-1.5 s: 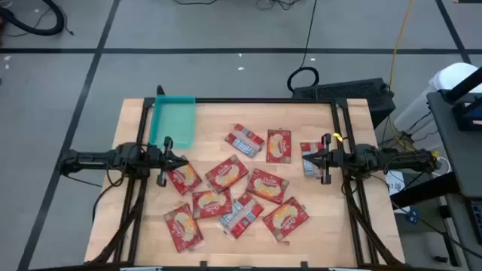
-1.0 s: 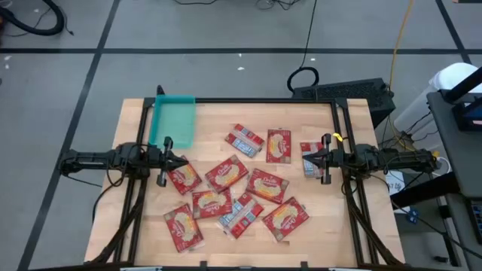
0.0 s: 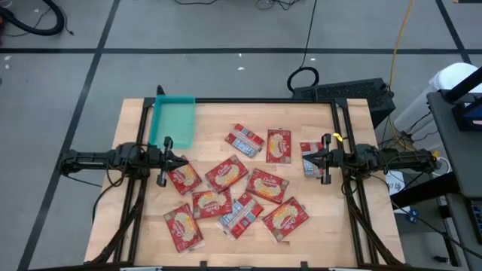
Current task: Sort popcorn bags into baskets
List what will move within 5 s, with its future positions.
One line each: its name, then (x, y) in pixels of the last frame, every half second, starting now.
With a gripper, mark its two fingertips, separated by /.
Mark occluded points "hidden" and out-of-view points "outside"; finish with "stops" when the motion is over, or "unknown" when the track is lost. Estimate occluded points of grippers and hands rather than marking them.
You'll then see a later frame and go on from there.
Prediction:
robot's left gripper: (189, 162)/(188, 164) (189, 162)/(188, 164) (189, 162)/(188, 164) (189, 162)/(188, 164) (189, 162)/(188, 164) (188, 161)/(188, 163) (187, 157)/(186, 159) (167, 143)/(167, 145) (178, 149)/(177, 150) (191, 164)/(191, 165) (191, 179)/(191, 180)
robot's right gripper: (303, 158)/(303, 158) (303, 158)/(303, 158) (303, 158)/(303, 158) (303, 158)/(303, 158) (303, 158)/(303, 158) (303, 156)/(303, 156) (303, 156)/(303, 156) (303, 156)/(303, 156) (302, 155)/(302, 155) (301, 149)/(301, 149) (280, 144)/(280, 144)

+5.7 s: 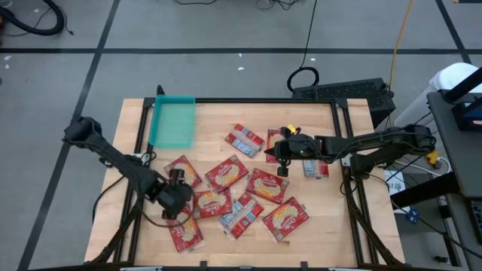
red popcorn bag: (182, 175) (182, 175) (182, 175) (191, 169) (202, 161) (217, 157) (221, 159) (222, 156) (223, 154) (224, 154) (213, 143)
robot's left gripper: (185, 190)/(183, 201) (183, 190)/(181, 203) (184, 186)/(181, 197) (191, 183)/(191, 183) (211, 165)/(211, 166) (223, 158)/(223, 158) (229, 157)/(229, 158) (212, 147)/(214, 155) (218, 150)/(221, 162) (224, 154)/(224, 155) (210, 137)/(210, 138)
robot's right gripper: (264, 152)/(264, 152) (266, 155)/(266, 155) (264, 154)/(264, 154) (263, 150)/(263, 150) (246, 159)/(247, 158) (230, 160)/(231, 152) (230, 156)/(230, 155) (235, 151)/(235, 151) (234, 154)/(234, 154) (234, 155)/(234, 154) (249, 141)/(251, 135)

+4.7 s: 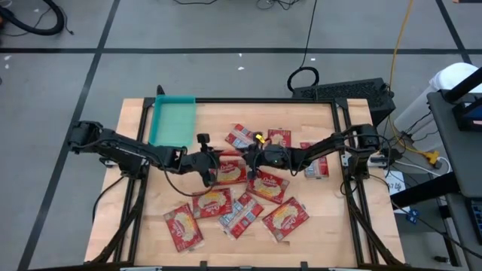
red popcorn bag: (224, 154) (205, 136) (186, 119) (177, 106) (178, 108) (178, 111) stops
robot's left gripper: (221, 150)/(222, 152) (196, 122)/(197, 124) (176, 111)/(176, 112) (173, 106)/(173, 108) (174, 108)/(174, 111) (175, 111)/(175, 114) (174, 117)/(175, 120) (173, 118)/(175, 121) (177, 127)/(178, 128) (174, 124)/(175, 124) (174, 110)/(174, 110)
robot's right gripper: (237, 148)/(238, 146) (255, 141)/(257, 134) (257, 143)/(259, 137) stops

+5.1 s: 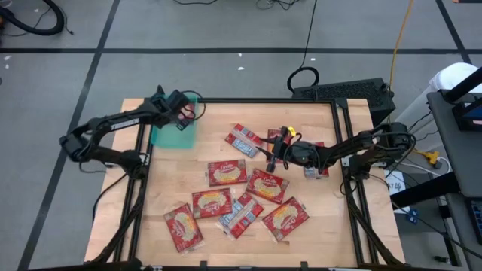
robot's left gripper: (173, 108)/(173, 108) (191, 115)/(192, 115) (215, 133)/(215, 133) (228, 138)/(228, 139) (230, 143)/(230, 143) (234, 151)/(235, 156) (242, 139)/(245, 153) (242, 132)/(245, 143) (245, 137)/(245, 137) (232, 134)/(232, 134) (233, 138)/(233, 139)
robot's right gripper: (256, 147)/(258, 140) (257, 154)/(259, 148) (263, 154)/(264, 148) (257, 155)/(258, 144) (254, 151)/(254, 149) (250, 143)/(250, 143) (255, 137)/(255, 137) (255, 137)/(255, 137) (255, 135)/(255, 135) (255, 136)/(259, 125) (248, 143)/(250, 134)

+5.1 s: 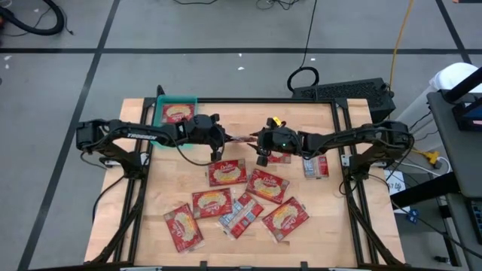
red popcorn bag with blue label: (240, 139) (240, 142) (240, 144) (237, 145) (233, 144) (231, 146) (230, 146) (206, 132) (179, 122) (173, 129) (176, 132)
robot's left gripper: (233, 139)/(233, 139) (236, 141)/(236, 142) (236, 142)/(236, 143) (234, 137)/(235, 142) (216, 133)/(218, 143) (216, 140)/(217, 146) (217, 144)/(217, 145) (192, 130)/(192, 131) (167, 123)/(167, 124) (162, 129)/(163, 130) (167, 131)/(168, 131)
robot's right gripper: (248, 143)/(250, 135) (248, 142)/(248, 140) (246, 147)/(247, 143) (246, 144)/(246, 143) (250, 146)/(250, 146) (246, 148)/(247, 148) (245, 148)/(245, 146) (247, 145)/(248, 138) (250, 146)/(251, 140) stops

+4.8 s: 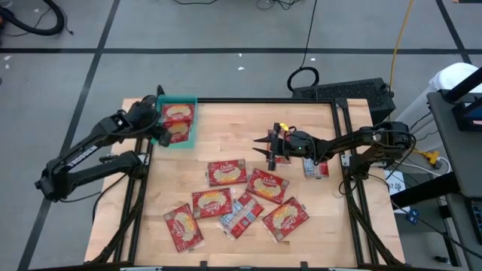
robot's left gripper: (166, 130)/(167, 131) (166, 130)/(169, 131) (162, 124)/(170, 128) (164, 109)/(174, 114) (176, 117)/(182, 121) (181, 127)/(184, 130) (178, 121)/(182, 124) (198, 124)/(200, 127) (217, 139)/(219, 143) (223, 146)/(224, 150) (224, 146)/(225, 151)
robot's right gripper: (252, 147)/(253, 141) (252, 147)/(253, 141) (252, 147)/(253, 141) (252, 147)/(253, 141) (252, 147)/(253, 141) (252, 148)/(253, 142) (252, 148)/(253, 142) (260, 152)/(262, 147) (280, 145)/(284, 142) (286, 135)/(295, 131) (280, 138)/(286, 135)

